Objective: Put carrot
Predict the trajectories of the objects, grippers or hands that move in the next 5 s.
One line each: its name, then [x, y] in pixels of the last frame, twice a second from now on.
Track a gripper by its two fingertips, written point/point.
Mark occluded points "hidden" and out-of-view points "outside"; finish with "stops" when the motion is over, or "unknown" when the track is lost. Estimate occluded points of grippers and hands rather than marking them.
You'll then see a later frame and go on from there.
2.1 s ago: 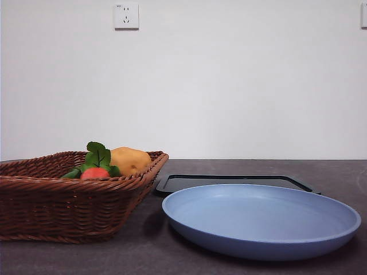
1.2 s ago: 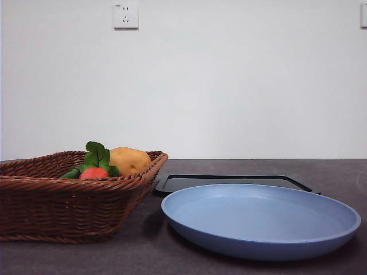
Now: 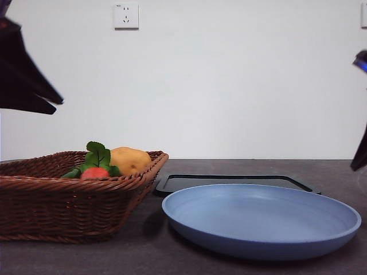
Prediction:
toy carrot with green leaves: [92, 178] [92, 178] [92, 178] [92, 178] [95, 179] [111, 135] [179, 77] [258, 101] [279, 172] [279, 151] [244, 162]
blue plate: [261, 221] [262, 221] [266, 217] [281, 172] [282, 171] [282, 171] [277, 171] [273, 177] [278, 190] [269, 160] [234, 168]
left gripper: [62, 102]/[55, 111] [71, 93]/[52, 116] [81, 94]/[51, 124] [113, 147]/[73, 158] [104, 191]/[70, 192] [116, 145]/[94, 145] [194, 83]/[170, 85] [271, 99]/[242, 107] [280, 149]/[247, 159] outside outside
right gripper: [353, 169]/[366, 186] [324, 205]/[360, 225] [335, 212]/[346, 223] [349, 168]/[358, 179] [349, 167]/[358, 178] [349, 167]/[358, 178] [345, 167]/[354, 178] [343, 172]/[352, 182] [353, 183]/[361, 192] [329, 159]/[335, 164] [279, 166]/[285, 169]

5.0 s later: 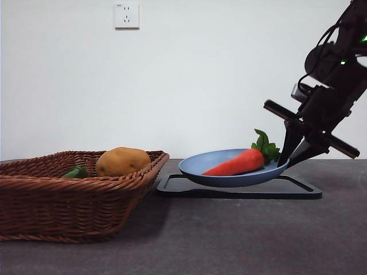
toy carrot with green leaves: [244, 162] [244, 170] stops
blue plate: [234, 168] [236, 175] stops
left gripper: outside outside outside [32, 20]/[29, 22] [14, 39]/[12, 44] [11, 46]/[9, 52] outside outside outside outside outside
right gripper: [279, 166]/[284, 168] [275, 169]/[295, 179] [302, 117]/[310, 121] [319, 62]/[323, 64] [317, 46]/[320, 50] [320, 64]/[323, 69] [320, 64]/[323, 69] [320, 64]/[323, 69] [320, 64]/[323, 69] [321, 63]/[323, 69] outside

